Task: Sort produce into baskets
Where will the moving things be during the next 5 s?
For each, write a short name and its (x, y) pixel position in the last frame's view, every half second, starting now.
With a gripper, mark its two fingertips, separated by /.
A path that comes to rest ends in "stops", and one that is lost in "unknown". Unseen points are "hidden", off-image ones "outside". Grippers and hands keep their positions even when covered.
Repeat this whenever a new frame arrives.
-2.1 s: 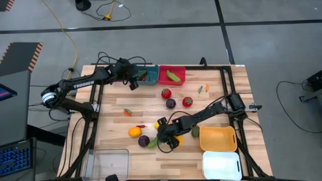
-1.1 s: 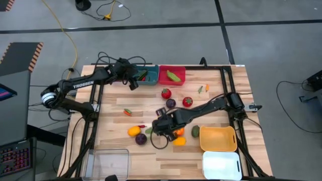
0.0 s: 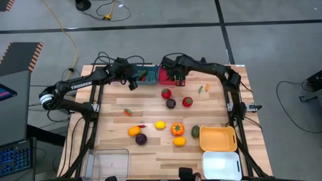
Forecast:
robot's right gripper: (181, 76)/(181, 70) (178, 76)/(179, 68) (181, 74)/(181, 67) (193, 76)/(197, 70) (202, 85)/(206, 80) (207, 89)/(210, 86) (206, 90)/(211, 88) (204, 92)/(208, 92) (205, 90)/(209, 90) stops

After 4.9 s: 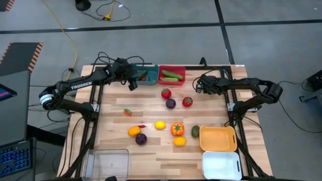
small orange chili: hidden hidden hidden (173, 69) (155, 68) hidden hidden hidden (152, 79) stops
robot's left gripper: (137, 72)/(139, 77) (137, 72)/(139, 77) (137, 72)/(139, 77) (137, 72)/(139, 77) (137, 72)/(139, 77) (137, 72)/(139, 77) (140, 77)/(141, 82) (142, 97)/(141, 102) (134, 106)/(133, 111) (132, 110)/(131, 115) (132, 110)/(131, 115)
robot's right gripper: (206, 90)/(208, 90) (204, 88)/(206, 88) (190, 82)/(191, 82) (172, 73)/(173, 72) (154, 71)/(155, 71) (146, 75)/(147, 73) (146, 74)/(150, 71) (153, 71)/(156, 67) (156, 76)/(159, 72) (156, 79)/(159, 74) (156, 79)/(159, 74)

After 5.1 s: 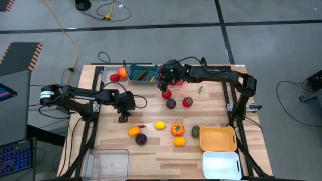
robot's left gripper: (132, 110)/(132, 115) (132, 111)/(132, 114) (132, 112)/(132, 113) (132, 113)/(132, 113) (141, 100)/(141, 100) (144, 76)/(144, 76) (145, 73)/(146, 75) (144, 71)/(146, 76) (144, 71)/(146, 76) (146, 72)/(148, 78) (149, 78)/(150, 84)
robot's right gripper: (156, 79)/(159, 74) (156, 79)/(159, 74) (156, 79)/(159, 74) (156, 79)/(159, 74) (157, 79)/(159, 74) (158, 83)/(160, 77) (158, 93)/(159, 87) (158, 96)/(160, 90) (161, 100)/(163, 90) (160, 102)/(164, 90) (160, 108)/(163, 96)

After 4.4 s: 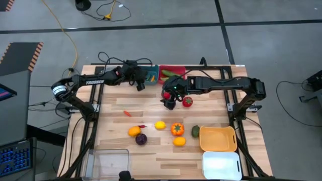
robot's left gripper: (146, 73)/(147, 78) (149, 76)/(150, 82) (148, 85)/(148, 91) (136, 93)/(137, 98) (132, 104)/(133, 110) stops
robot's right gripper: (160, 101)/(165, 89) (160, 107)/(163, 95) (161, 119)/(163, 107) (158, 130)/(159, 117) (159, 131)/(160, 119) (159, 129)/(160, 121) (162, 130)/(162, 122) (171, 139)/(172, 131) (196, 152)/(201, 145) (212, 166)/(217, 159) (214, 168)/(220, 160)

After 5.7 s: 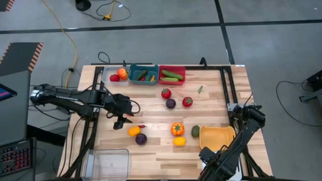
orange-yellow lemon: (134, 131) (134, 131) (134, 131) (134, 131) (134, 131) (134, 131) (134, 131) (136, 129) (140, 126) stops
robot's left gripper: (134, 116)/(132, 122) (133, 123)/(131, 131) (132, 125)/(131, 133) (133, 125)/(133, 133) (134, 125)/(134, 133) (135, 126)/(135, 134) (134, 128)/(134, 136) (136, 126)/(135, 134) (143, 122)/(142, 130) stops
robot's right gripper: (212, 168)/(219, 159) (211, 167)/(217, 158) (206, 163)/(213, 155) (203, 161)/(210, 153) (200, 159)/(207, 152) (200, 160)/(207, 152) (199, 160)/(206, 152) (193, 153)/(198, 144) (166, 140)/(167, 130) (152, 132)/(152, 122) (152, 131)/(151, 121)

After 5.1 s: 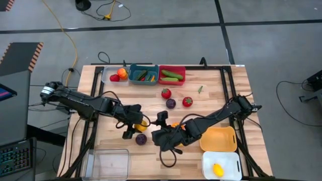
orange-yellow lemon: (141, 126) (142, 127) (143, 128) (145, 129) (146, 130) (146, 130) (151, 130) hidden hidden hidden hidden
robot's left gripper: (144, 124)/(142, 132) (144, 124)/(142, 132) (148, 127)/(145, 135) (150, 128)/(147, 136) (151, 128)/(147, 137) (151, 128)/(147, 137) (150, 126)/(146, 137) (148, 124)/(143, 135) stops
robot's right gripper: (151, 131)/(151, 121) (150, 132)/(150, 117) (150, 135)/(148, 120) (148, 137)/(143, 124) (148, 136)/(142, 125) (147, 135)/(143, 126) (149, 135)/(144, 126) (171, 135)/(171, 125) (193, 159)/(198, 150) (212, 170)/(219, 161) (213, 172)/(220, 162)

